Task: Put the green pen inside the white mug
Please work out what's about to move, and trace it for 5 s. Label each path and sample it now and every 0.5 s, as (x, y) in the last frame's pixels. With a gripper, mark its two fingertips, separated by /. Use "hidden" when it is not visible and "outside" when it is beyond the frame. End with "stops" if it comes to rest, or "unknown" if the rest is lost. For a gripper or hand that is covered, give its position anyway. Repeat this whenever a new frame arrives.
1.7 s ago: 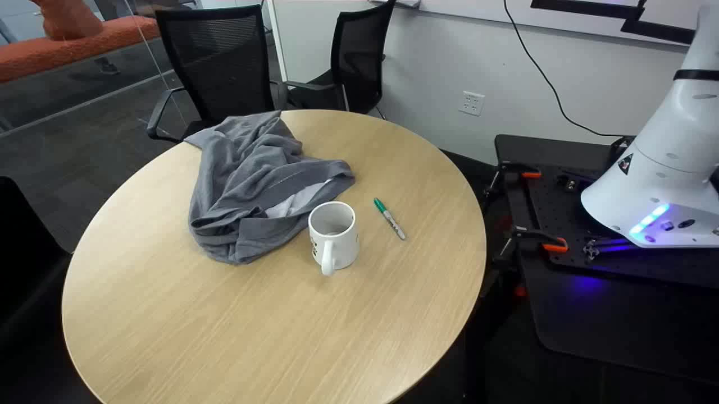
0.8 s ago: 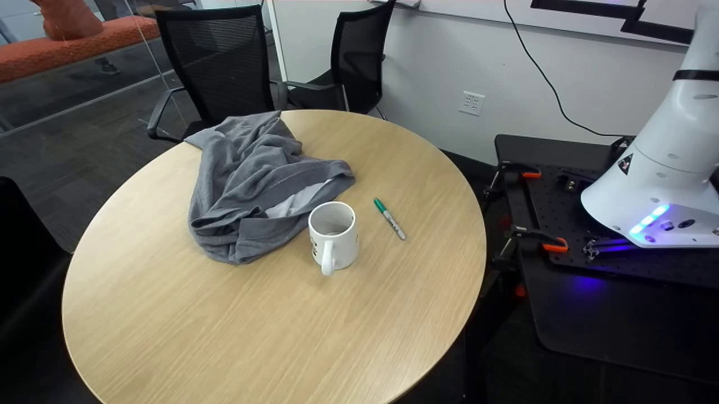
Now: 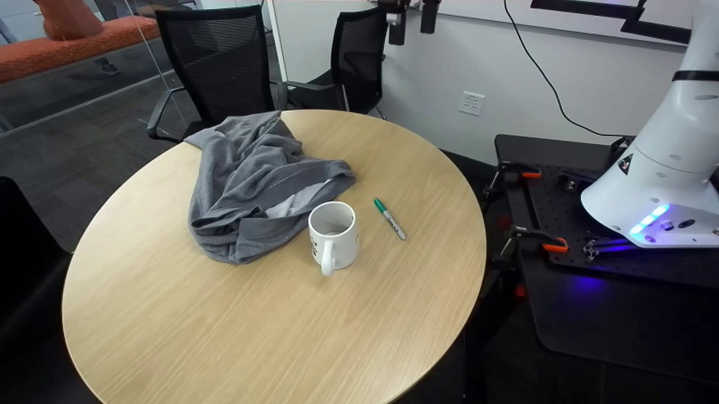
gripper: (424, 33)/(396, 43) (404, 102)/(369, 117) (400, 123)/(364, 137) (401, 127)/(365, 140) (405, 153)/(369, 166) (409, 175)/(374, 187) (407, 189)/(373, 199) (400, 196)/(366, 206) (393, 201)/(361, 210) (387, 208)/(366, 214) (384, 211)/(370, 214)

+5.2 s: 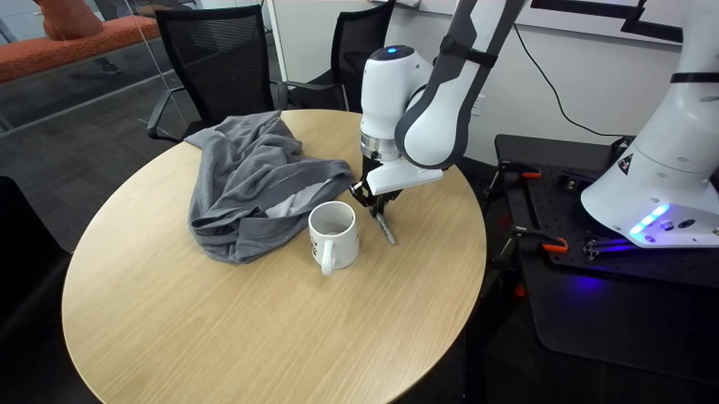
green-capped marker pen: (383, 223) (381, 202) (391, 180) (419, 157) (436, 143) (425, 158) (412, 173) (395, 182) (381, 187) (370, 187) (356, 185)
gripper: (379, 211)/(373, 213) (375, 196)/(370, 197) (378, 168)/(373, 170) (404, 141)/(400, 145) (415, 139)/(414, 144) (398, 164)/(398, 170) (393, 172)/(393, 179) (374, 178)/(372, 185) (366, 179)/(362, 186) (355, 174)/(350, 180) (344, 171)/(338, 177)

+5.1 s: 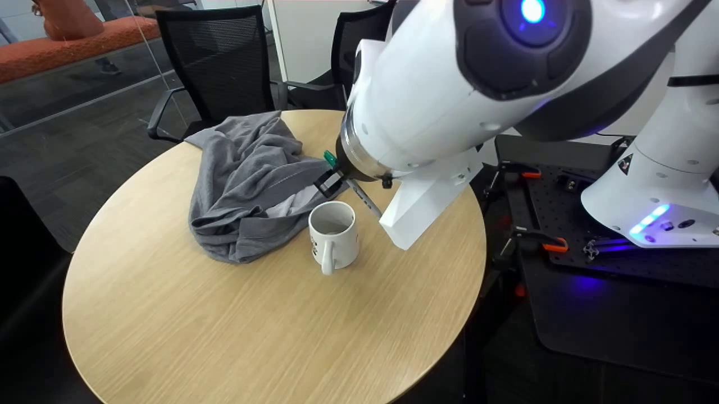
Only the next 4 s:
green-capped marker pen: (354, 185) (343, 186) (337, 187) (332, 188) (328, 195) (329, 224) (329, 232) stops
gripper: (343, 171)/(338, 177) (337, 174)/(330, 179) (328, 167)/(321, 171) (323, 166)/(316, 170) (324, 181)/(317, 184) (333, 178)/(304, 194) (341, 142)/(292, 162) (363, 79)/(304, 89) (378, 57)/(317, 61)

